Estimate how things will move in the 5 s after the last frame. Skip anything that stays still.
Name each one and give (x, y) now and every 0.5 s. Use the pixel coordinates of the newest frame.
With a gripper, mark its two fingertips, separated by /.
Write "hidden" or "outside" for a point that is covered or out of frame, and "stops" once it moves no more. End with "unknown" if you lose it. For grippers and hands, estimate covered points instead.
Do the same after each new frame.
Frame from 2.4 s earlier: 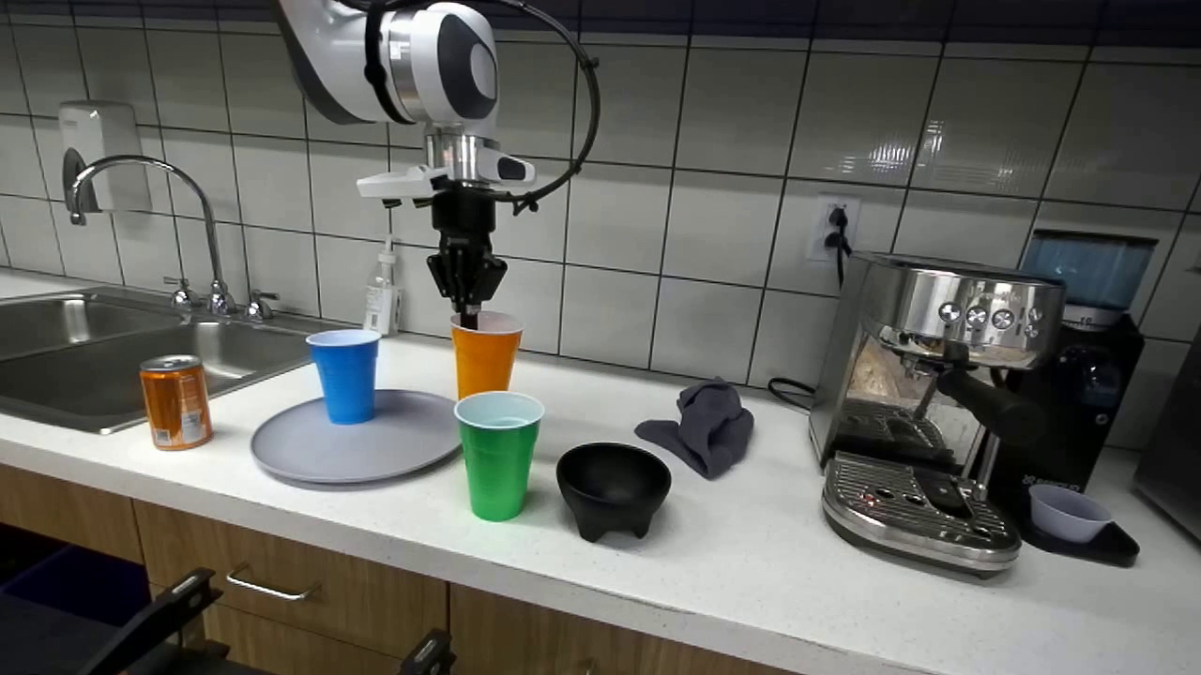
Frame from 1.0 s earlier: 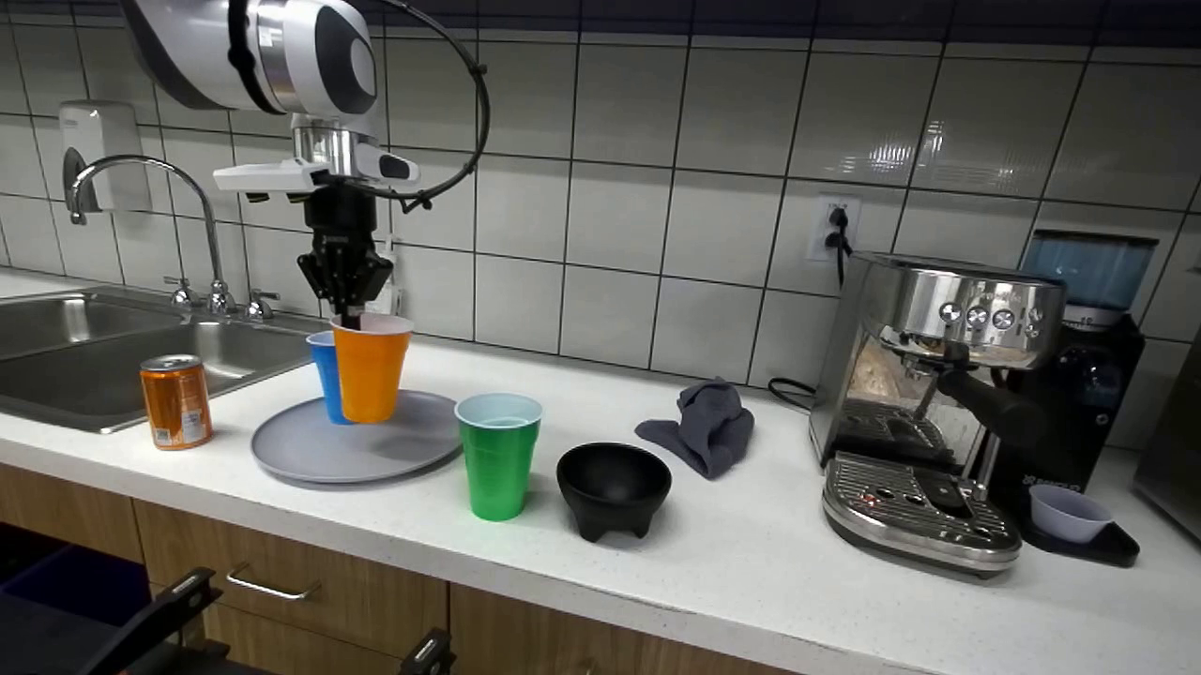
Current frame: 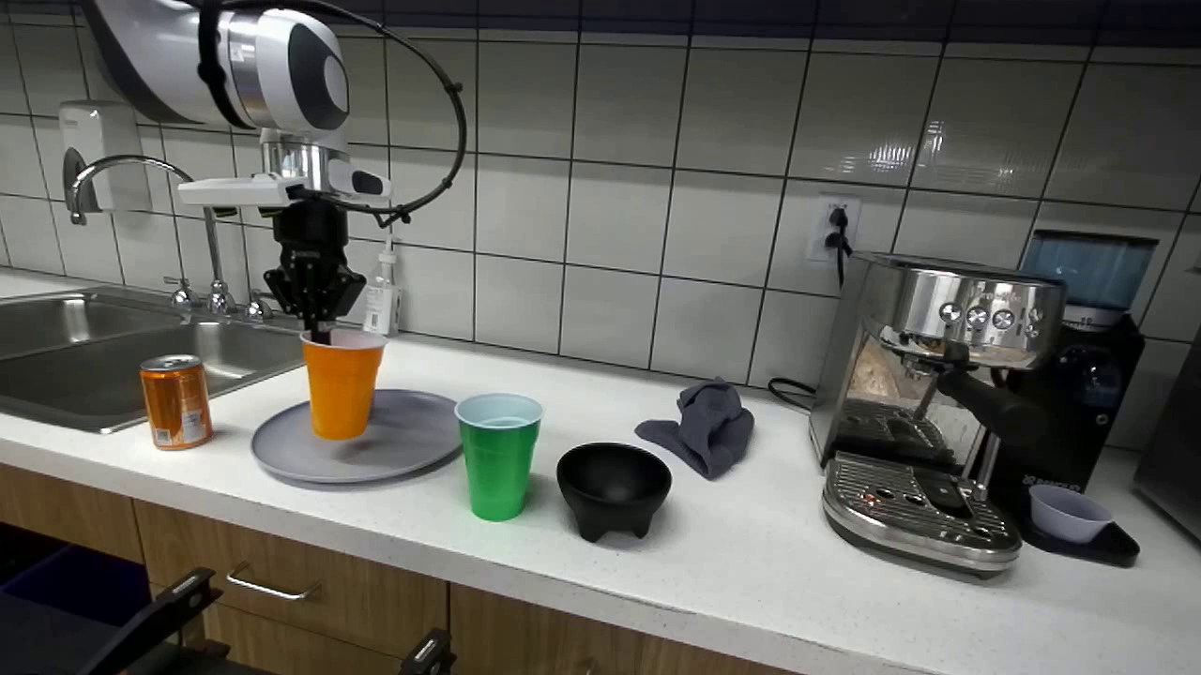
orange plastic cup: (342, 384) (337, 391) (334, 397) (328, 402) (312, 410) stops
gripper: (321, 351)/(318, 350) (315, 358)/(312, 358) (311, 362)/(307, 362) (308, 365)/(304, 365) (325, 364)/(288, 362) (338, 354)/(275, 350) (356, 338)/(295, 334) (400, 329)/(344, 323) (457, 334)/(403, 329) (492, 347)/(441, 342) (506, 368)/(460, 360)

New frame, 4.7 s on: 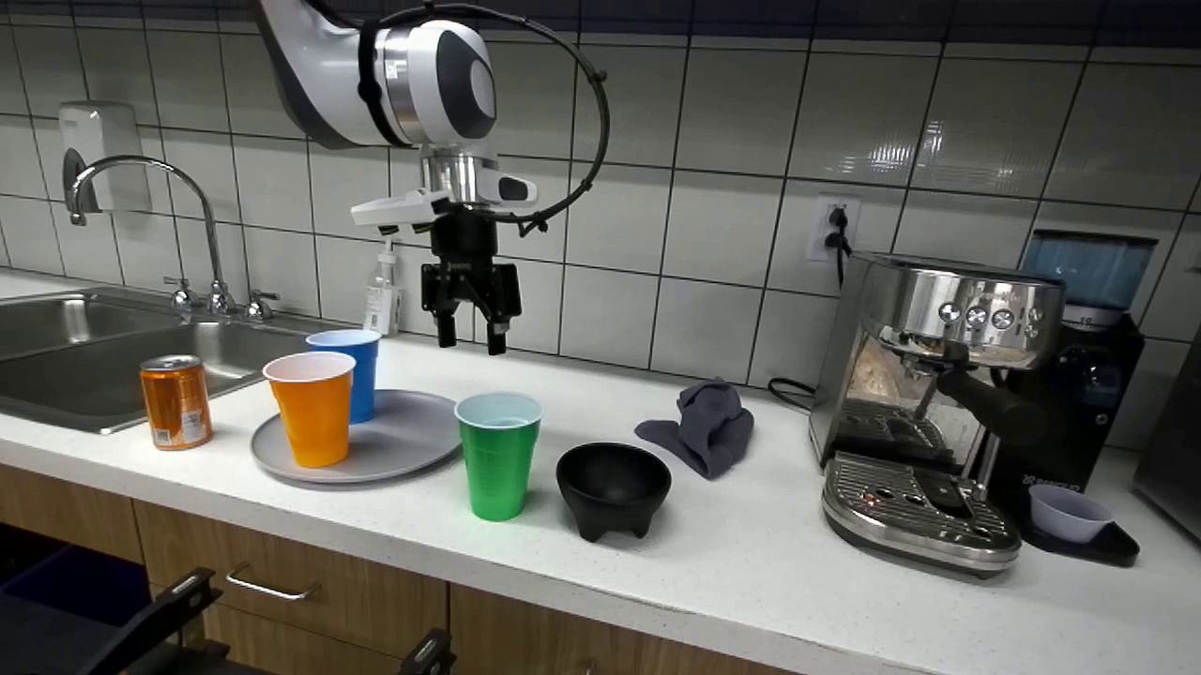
green plastic cup: (499, 454) (499, 454) (499, 454) (499, 454) (499, 454) (497, 454) (495, 449) (495, 439) (484, 416) (464, 395) (447, 386)
gripper: (497, 354)/(448, 348) (507, 373)/(464, 364) (503, 391)/(467, 379) (497, 410)/(466, 395) (495, 420)/(470, 405) (488, 426)/(477, 418) (484, 423)/(483, 422) (488, 414)/(487, 414) (474, 392)/(473, 391) (454, 372)/(453, 372) (437, 354)/(436, 353)

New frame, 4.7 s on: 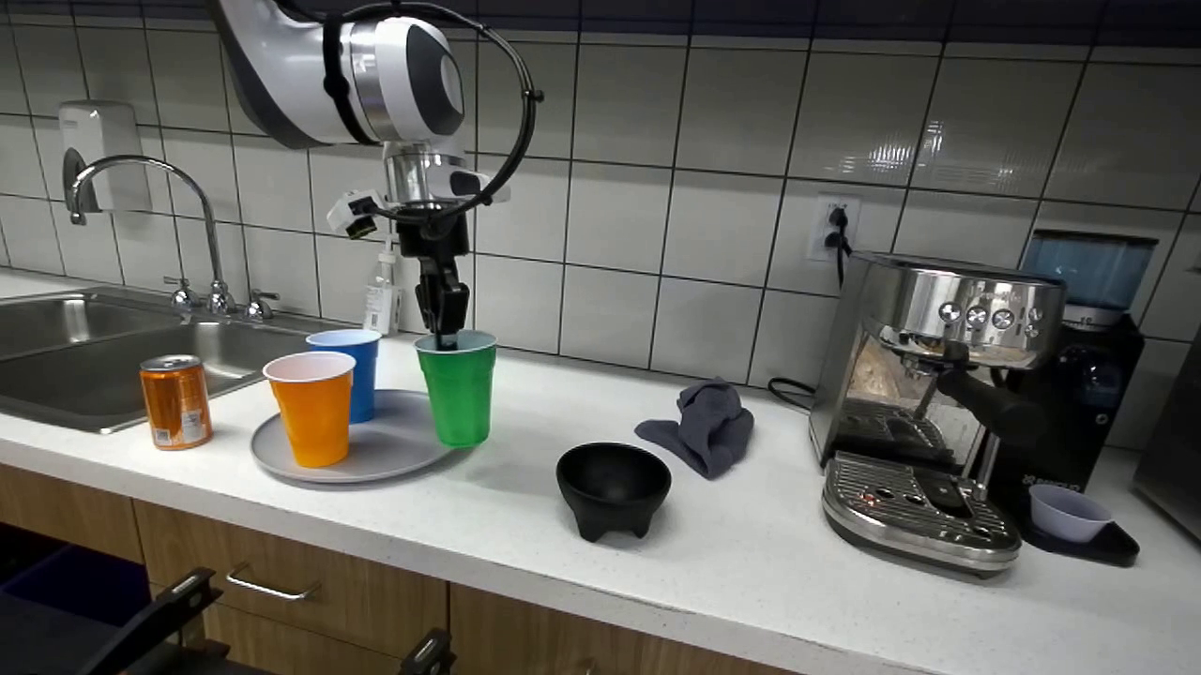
green plastic cup: (458, 388) (442, 385) (425, 381) (415, 381) (417, 387) stops
gripper: (449, 365)/(448, 365) (431, 352)/(430, 351) (415, 354)/(414, 354) (405, 362)/(403, 362) (405, 368)/(404, 368) (414, 367)/(398, 364) (420, 356)/(395, 351) (428, 340)/(402, 335) (428, 317)/(401, 311) (419, 302)/(386, 299) (410, 284)/(366, 283)

